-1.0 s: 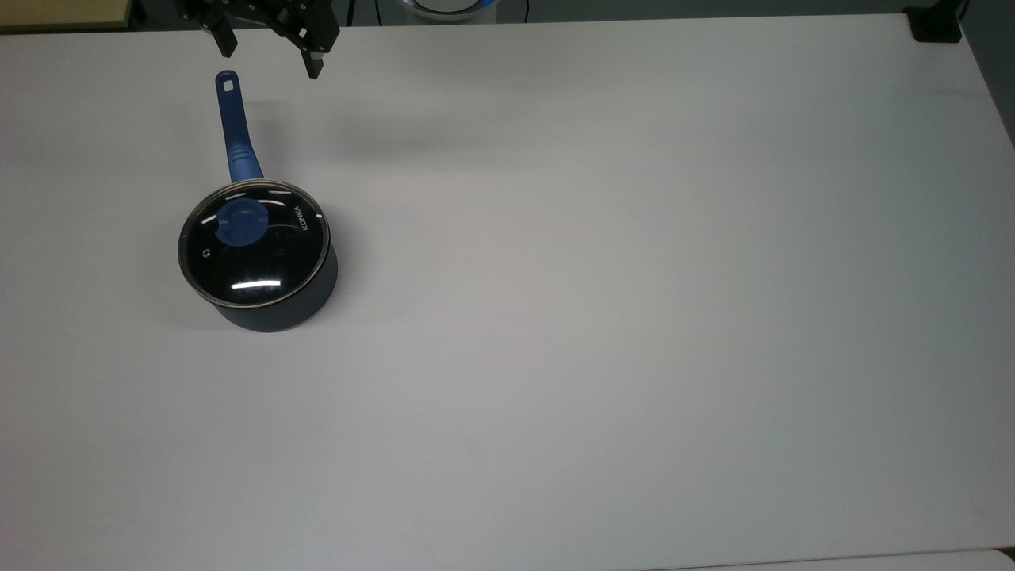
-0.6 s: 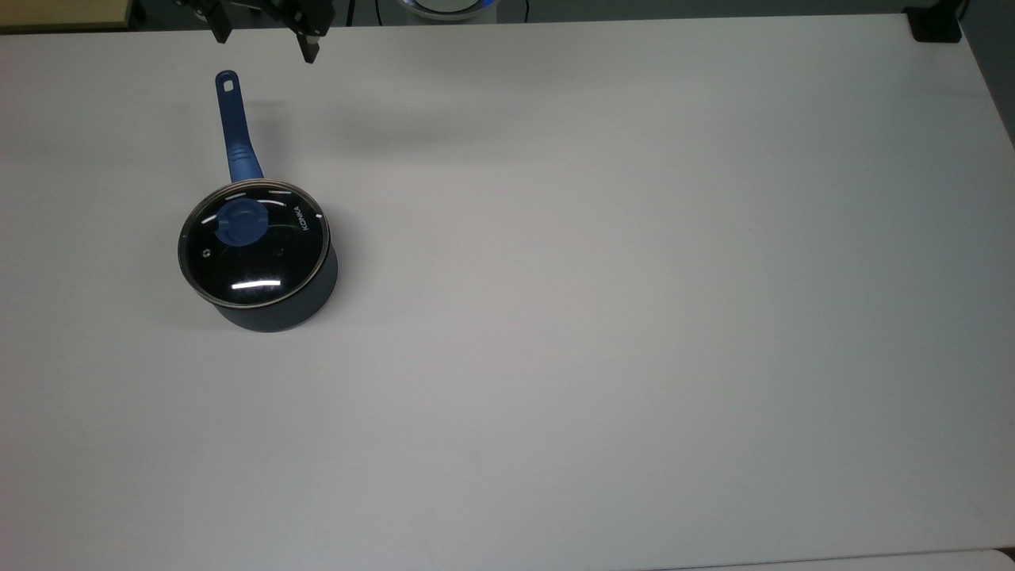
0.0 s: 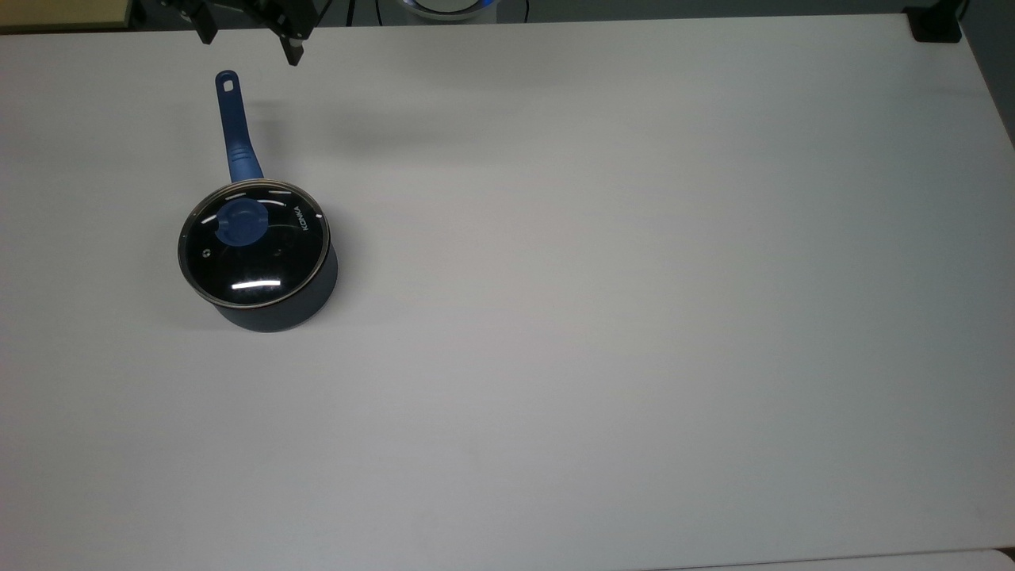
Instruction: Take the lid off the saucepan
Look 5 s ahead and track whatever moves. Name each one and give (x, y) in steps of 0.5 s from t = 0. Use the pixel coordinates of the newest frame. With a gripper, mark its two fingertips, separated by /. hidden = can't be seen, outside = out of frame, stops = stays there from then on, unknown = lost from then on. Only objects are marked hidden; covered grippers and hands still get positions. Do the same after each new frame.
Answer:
glass lid with blue knob: (254, 243) (254, 243) (254, 243) (254, 243) (254, 243) (257, 244) (255, 245) (273, 231) (431, 226) (526, 219) (544, 219)
black robot gripper: (208, 43)/(293, 63) (202, 77)/(284, 101) (173, 158)/(256, 176) (190, 208)/(269, 222) (207, 224)/(281, 234) (216, 228)/(278, 238) (214, 229)/(274, 238) (233, 213)/(295, 222) (398, 212)/(462, 213) (499, 207)/(561, 204) (520, 209)/(579, 207)

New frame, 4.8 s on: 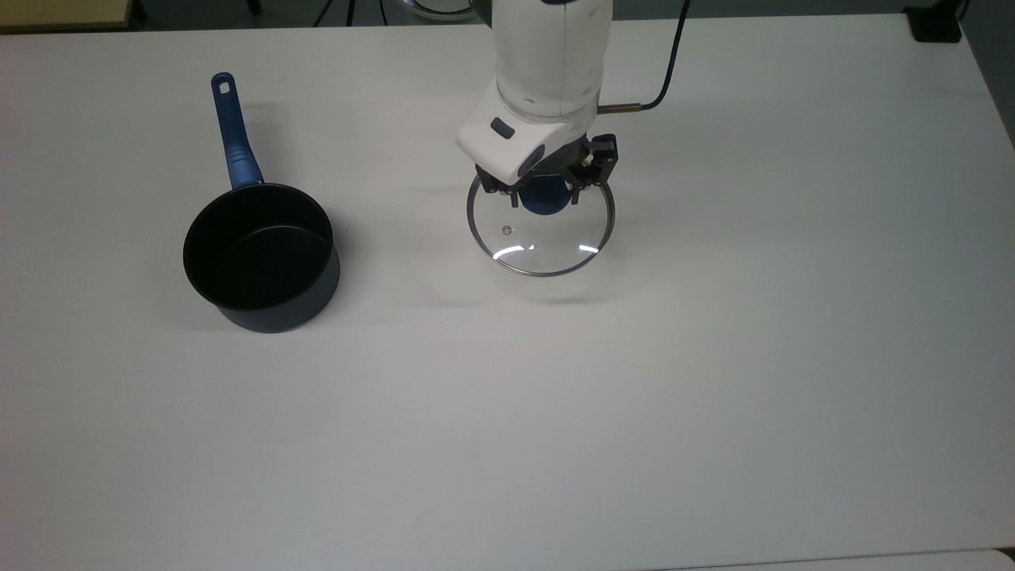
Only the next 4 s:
glass lid with blue knob: (541, 216) (548, 224) (553, 229) (563, 223) (576, 220) stops
black robot gripper: (515, 206)/(576, 203) (527, 214)/(583, 212) (536, 220)/(587, 219) (547, 214)/(596, 214) (554, 208)/(610, 210) (544, 206)/(616, 210) (530, 162)/(609, 166) (464, 109)/(549, 117) (382, 65)/(473, 76)

